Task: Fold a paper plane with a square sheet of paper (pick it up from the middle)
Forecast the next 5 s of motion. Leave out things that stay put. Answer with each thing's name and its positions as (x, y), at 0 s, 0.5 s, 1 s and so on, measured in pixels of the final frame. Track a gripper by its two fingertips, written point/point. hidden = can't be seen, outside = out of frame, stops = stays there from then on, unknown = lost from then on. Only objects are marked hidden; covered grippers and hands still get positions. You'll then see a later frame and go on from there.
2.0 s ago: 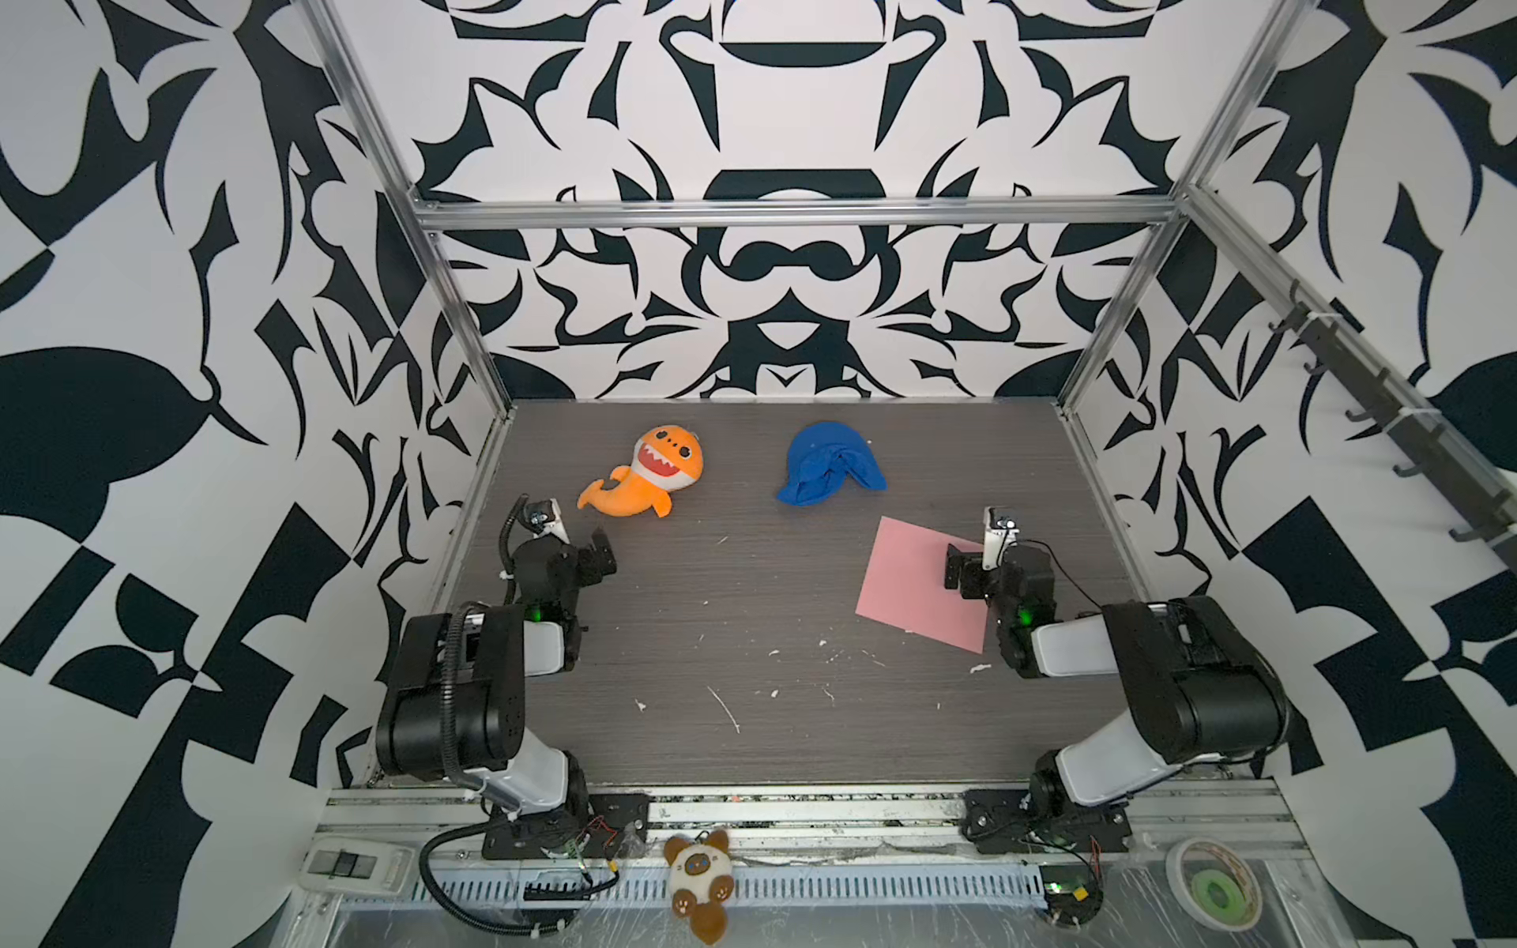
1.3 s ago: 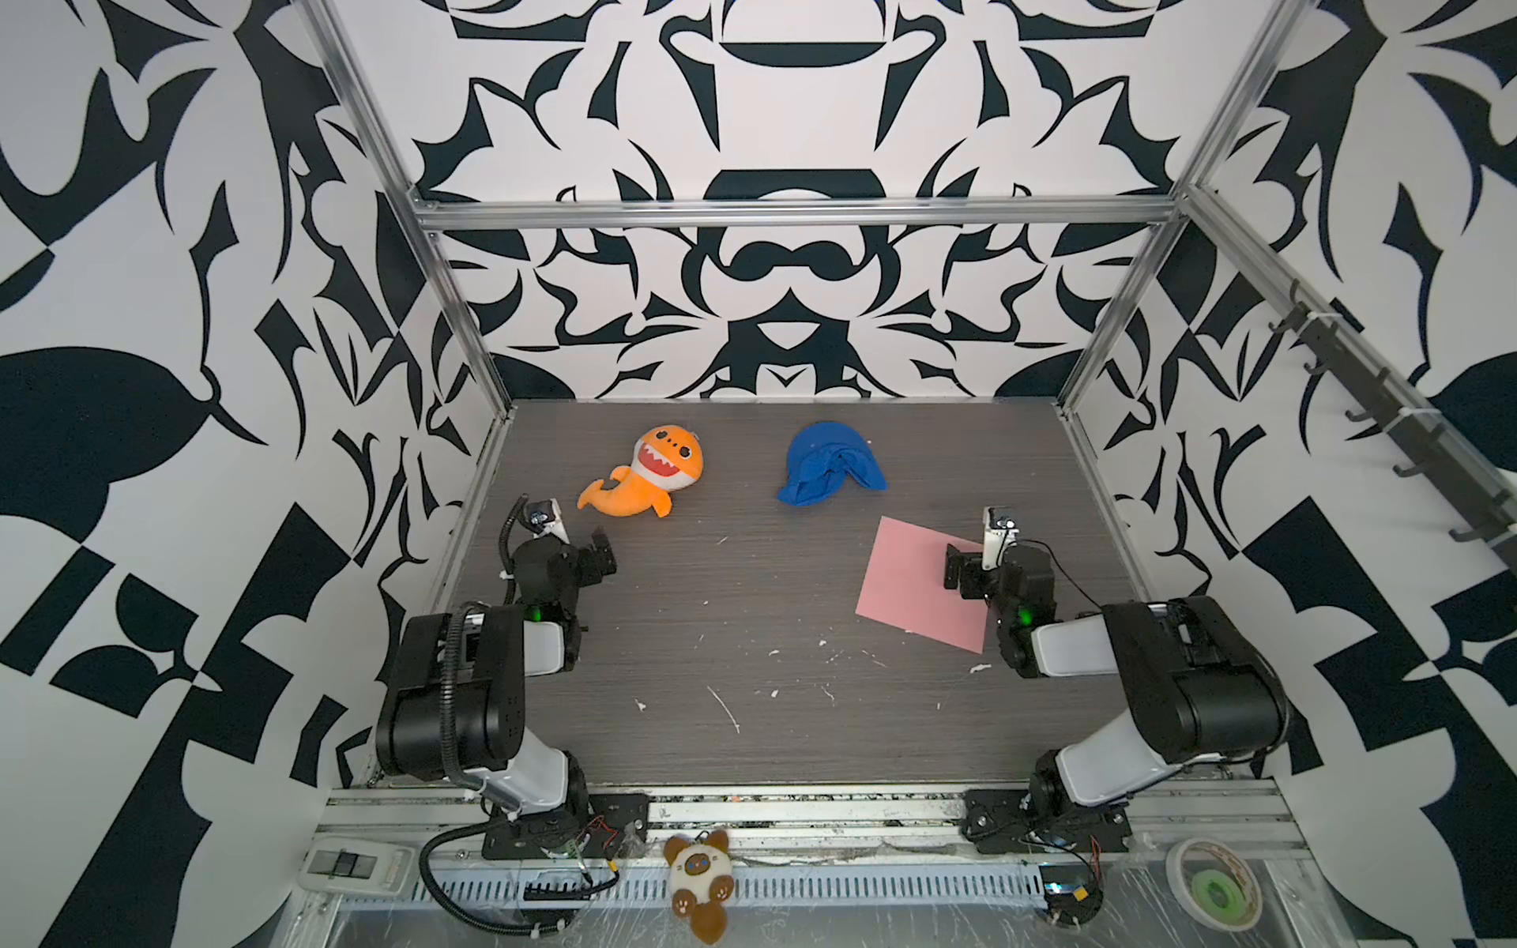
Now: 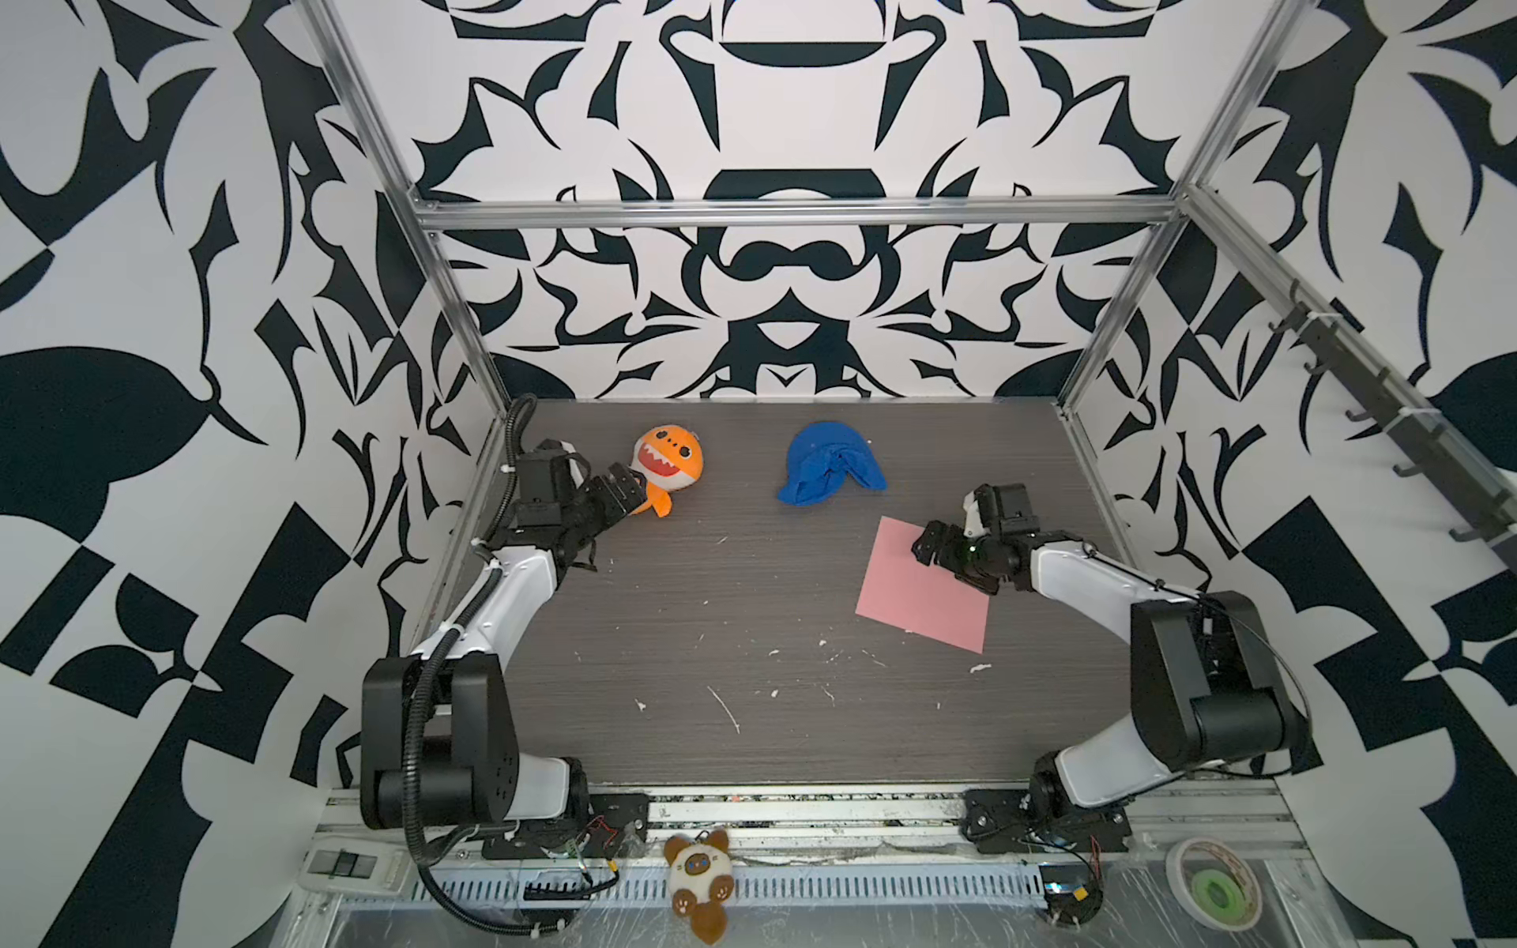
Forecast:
pink paper sheet: (924, 583) (894, 580) (844, 588) (787, 609) (787, 609) (787, 609) (787, 609) (789, 609) (785, 612) (782, 584) (787, 580)
robot's left gripper: (601, 509)/(642, 477) (642, 523)/(684, 495) (654, 538)/(698, 511) (679, 568)/(731, 545) (738, 590)/(796, 587) (753, 600)/(810, 606) (753, 601)/(807, 608) (755, 603)/(805, 608) (761, 604)/(788, 607) (778, 569)/(791, 566) (778, 582)/(790, 575)
robot's right gripper: (915, 547)/(958, 568) (884, 557)/(927, 572) (786, 574)/(825, 584) (809, 539)/(849, 557) (878, 548)/(928, 566) (877, 551)/(927, 569) (877, 557)/(927, 576) (877, 559)/(925, 578) (876, 557)/(923, 577) (854, 549)/(895, 567) (818, 570)/(842, 580)

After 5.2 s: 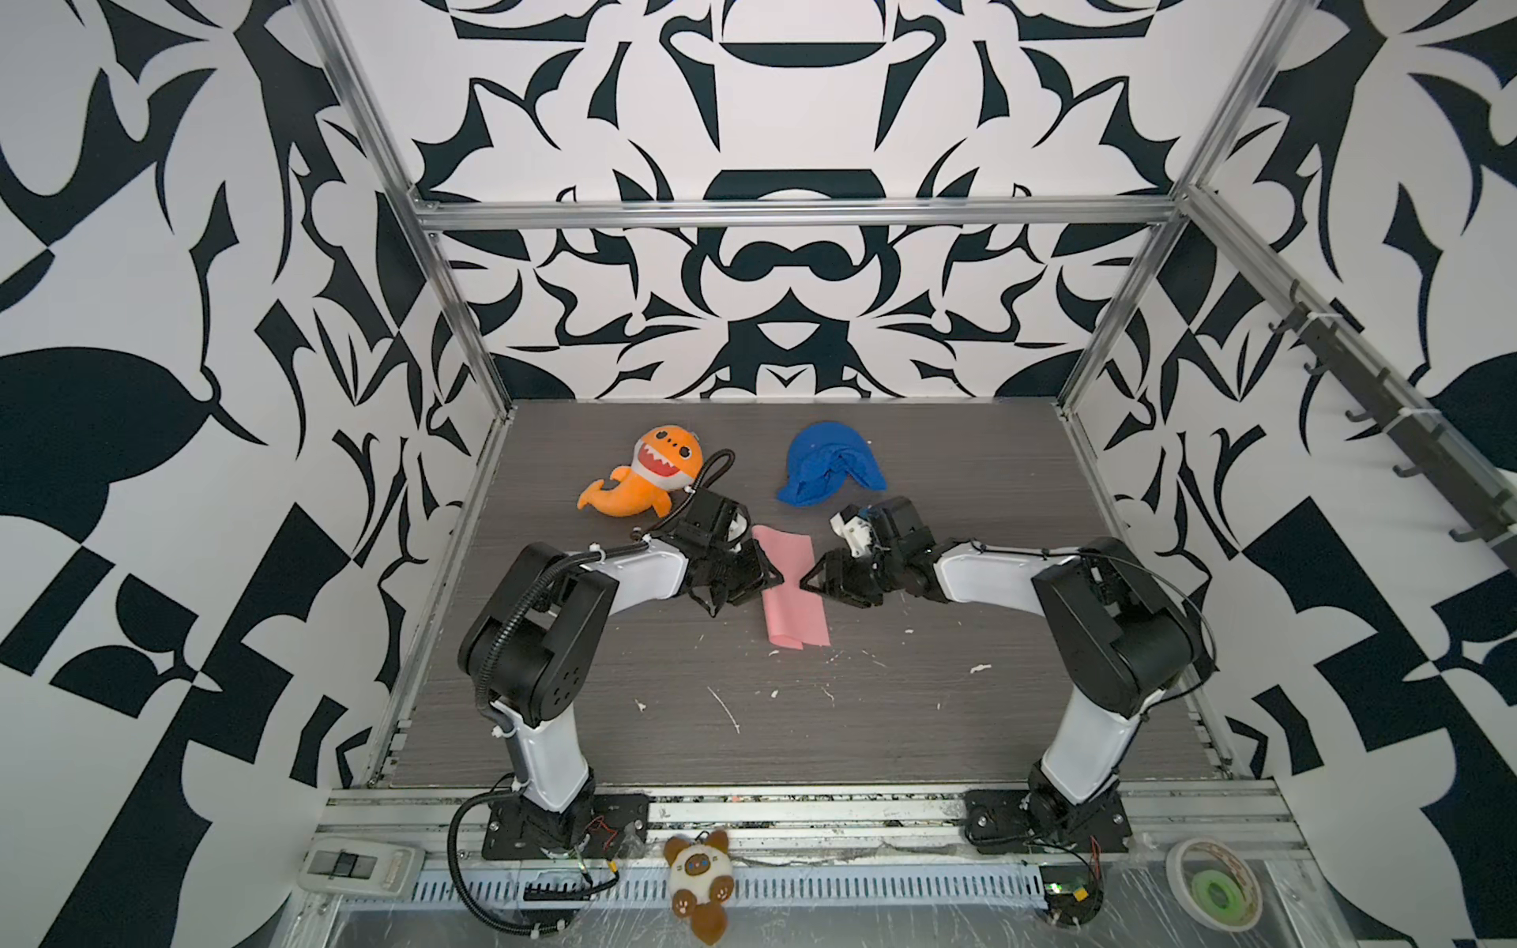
pink paper sheet: (789, 585) (783, 588) (774, 590) (766, 592) stops
robot's left gripper: (771, 587)/(783, 579) (756, 595)/(779, 582) (736, 597)/(769, 580) (733, 596)/(755, 586) stops
robot's right gripper: (803, 583)/(821, 590) (793, 588)/(805, 593) (783, 590)/(794, 594) (774, 591)/(782, 596) (783, 568)/(792, 572) (805, 572)/(815, 576) (806, 572)/(816, 576) (804, 574)/(814, 578) (794, 580)/(804, 584) (783, 579)/(793, 583) (769, 575)/(776, 578)

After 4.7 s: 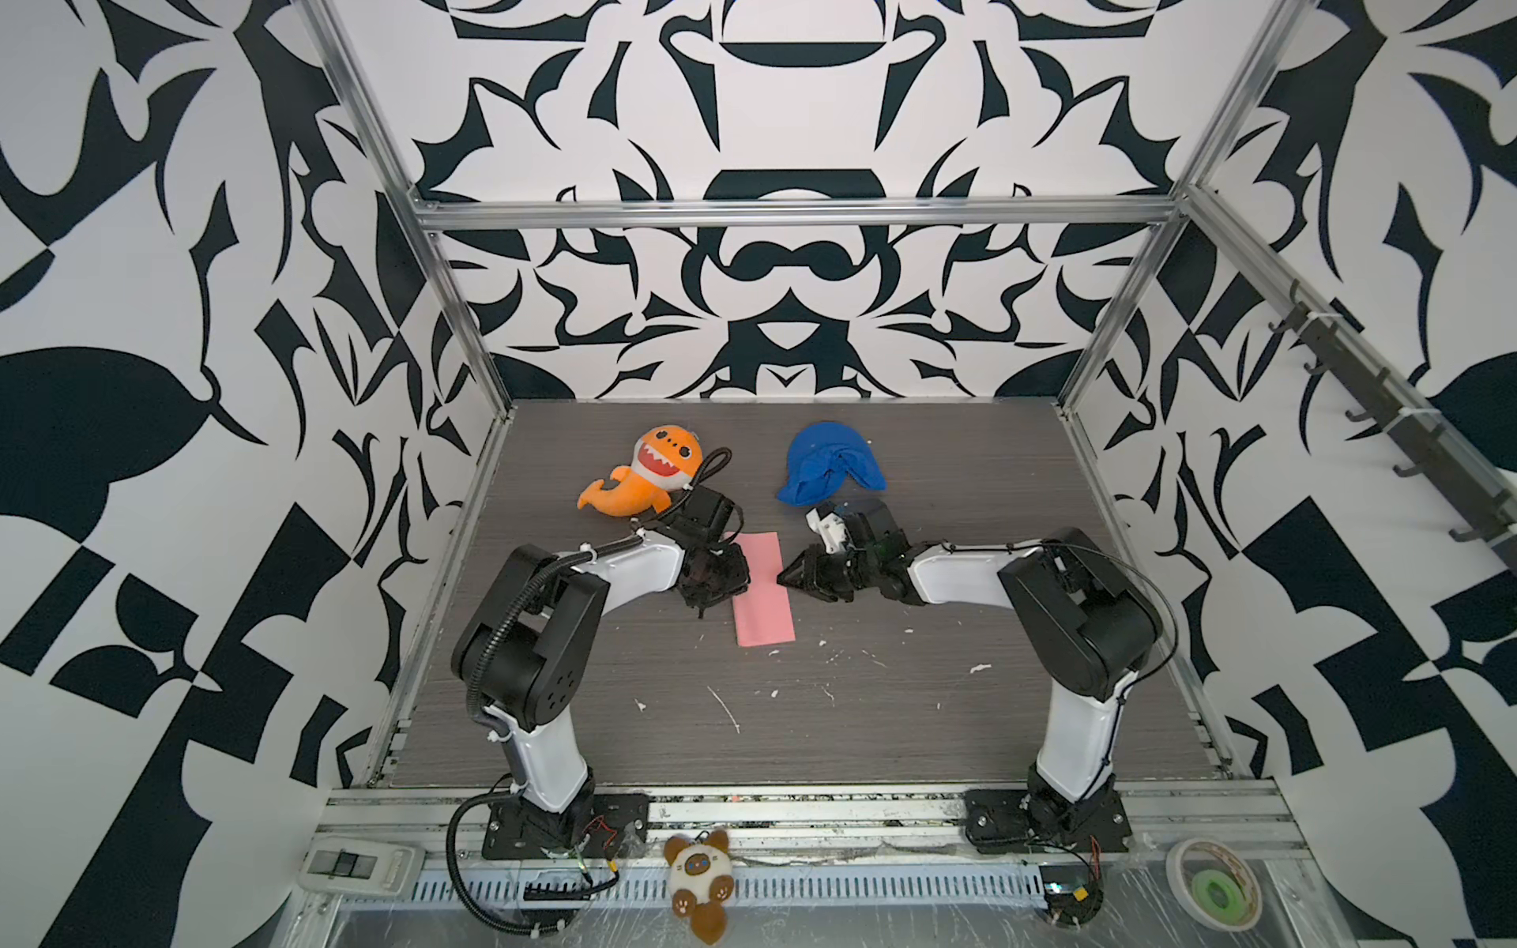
robot's left gripper: (731, 592)/(744, 586) (731, 591)/(745, 585) (731, 591)/(745, 585) (724, 575)/(742, 566) (751, 577)/(762, 572) (741, 588)/(750, 584) (728, 594)/(737, 589) (729, 569)/(737, 565) (735, 566)/(741, 563) (705, 558)/(712, 554) (740, 595)/(746, 590)

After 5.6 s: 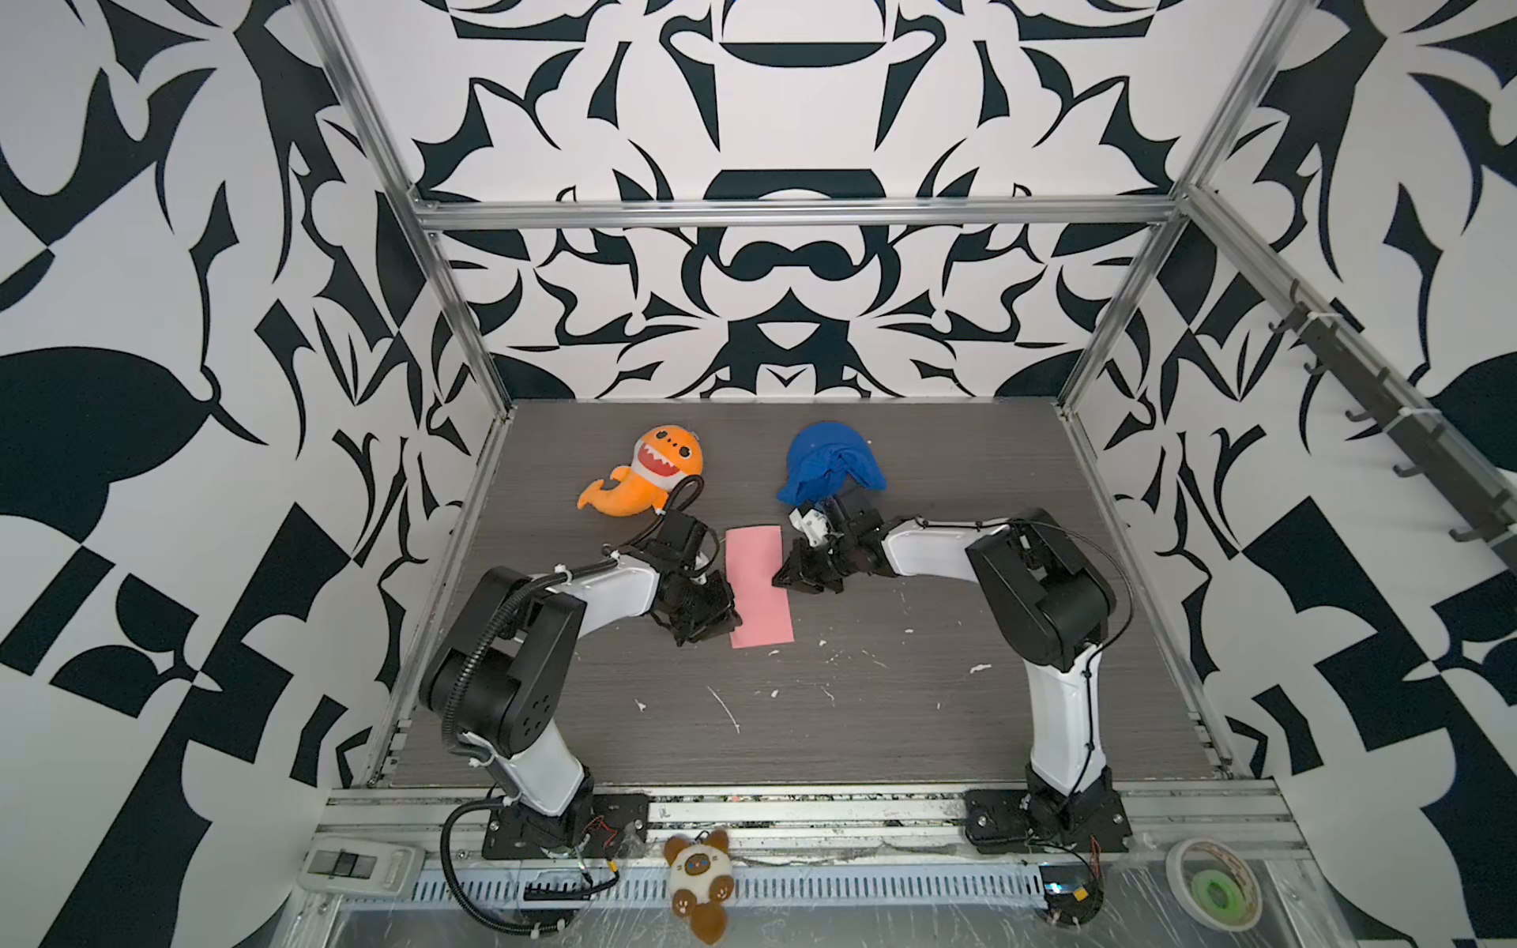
robot's left gripper: (733, 627)/(740, 622) (716, 624)/(724, 618) (739, 575)/(746, 571) (727, 581)/(733, 577) (726, 581)/(732, 577) (722, 582)/(729, 576) (721, 590)/(727, 586) stops
robot's right gripper: (774, 587)/(776, 587) (774, 587)/(776, 587) (774, 585)/(775, 586) (763, 579)/(765, 579) (768, 587)/(772, 587) (756, 614)/(759, 615) (774, 597)/(777, 597) (737, 601)/(737, 601) (733, 601)/(733, 601) (749, 620)/(749, 620) (768, 633)/(768, 633)

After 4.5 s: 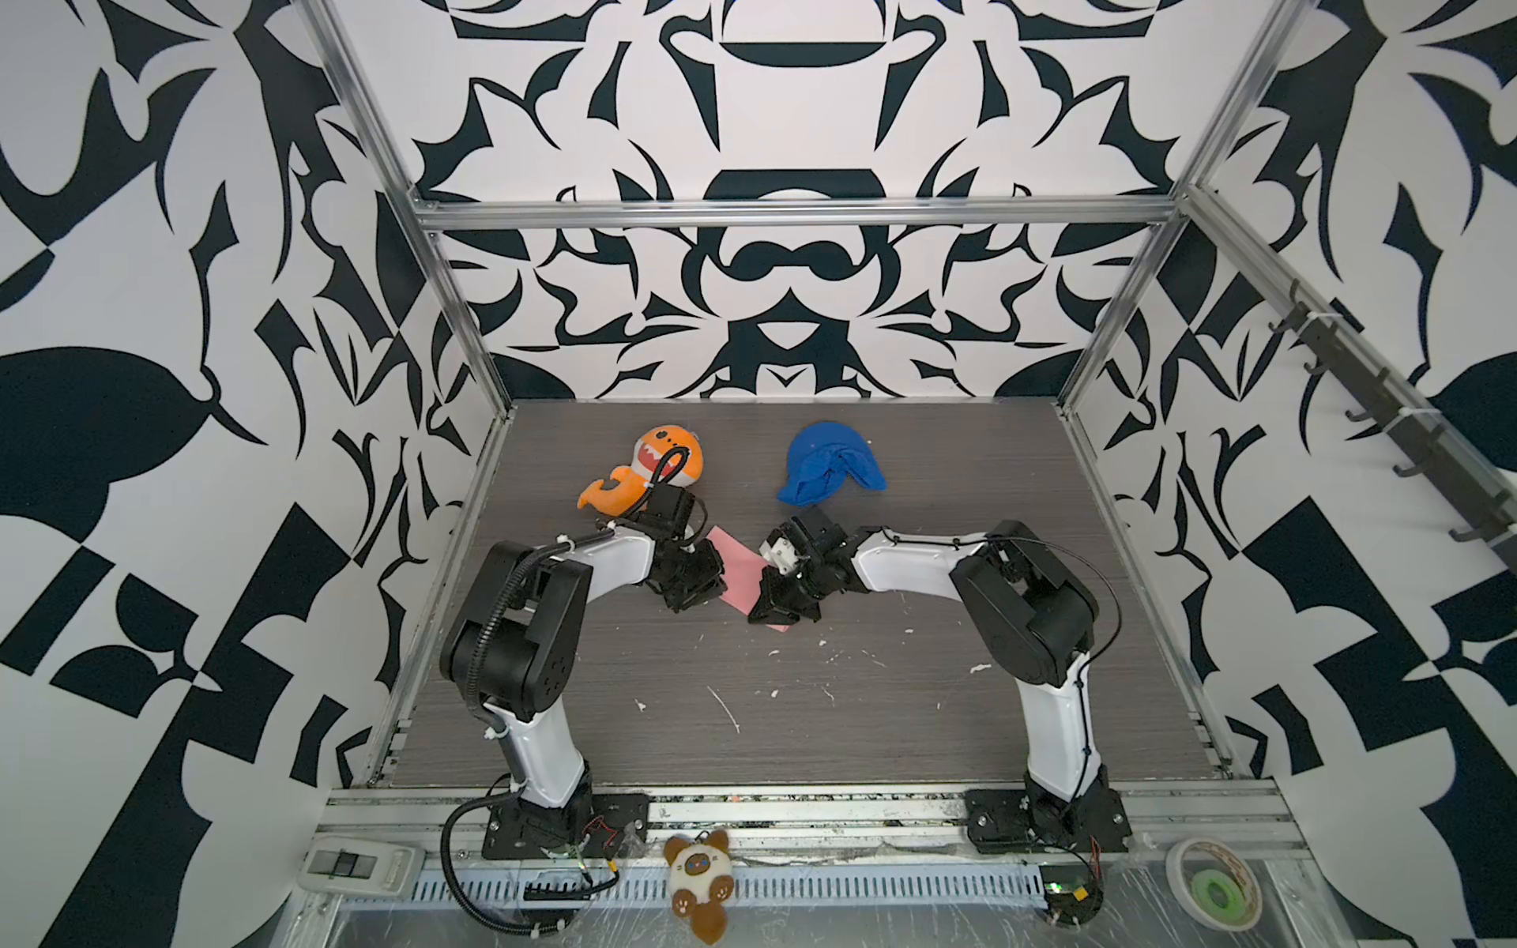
robot's left gripper: (719, 591)/(724, 588) (719, 591)/(724, 588) (719, 591)/(724, 588) (719, 591)/(724, 587) (719, 591)/(724, 588) (719, 591)/(724, 588) (721, 591)/(726, 587) (723, 591)/(729, 587) (703, 583)/(711, 581) (672, 567)/(680, 564) (659, 567)/(677, 554)
robot's right gripper: (750, 621)/(750, 621) (769, 634)/(769, 634) (748, 602)/(748, 602) (749, 610)/(749, 610) (763, 624)/(763, 624) (774, 629)/(774, 629) (756, 601)/(756, 601) (757, 613)/(757, 613) (760, 615)/(760, 615) (760, 614)/(760, 614) (730, 571)/(738, 571)

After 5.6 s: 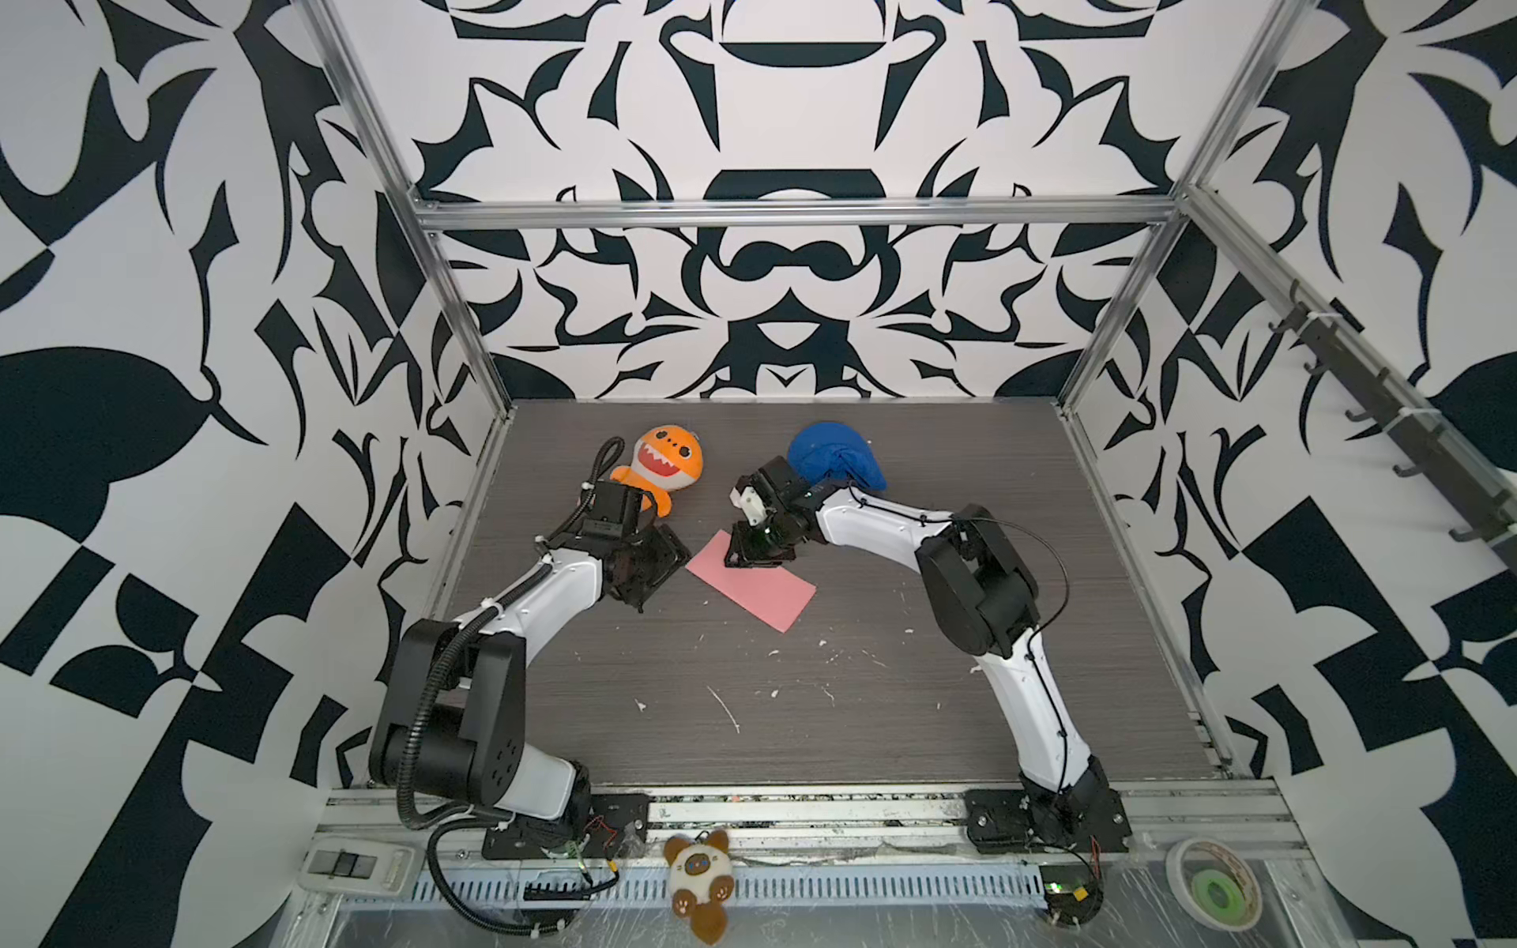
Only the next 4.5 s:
pink paper sheet: (751, 581) (797, 599) (824, 608) (824, 607) (823, 607) (804, 601) stops
robot's left gripper: (658, 581)/(687, 553) (688, 582)/(721, 552) (771, 587)/(798, 562) (775, 592)/(799, 568) (775, 578)/(796, 556) (742, 555)/(763, 534) (754, 570)/(776, 551) (764, 582)/(784, 565) stops
robot's right gripper: (725, 563)/(737, 562) (788, 574)/(802, 577) (839, 561)/(861, 573) (859, 599)/(887, 609) (845, 616)/(870, 624) (816, 611)/(838, 619) (835, 611)/(855, 620) (835, 629)/(854, 638) (831, 630)/(843, 638) (833, 628)/(835, 629)

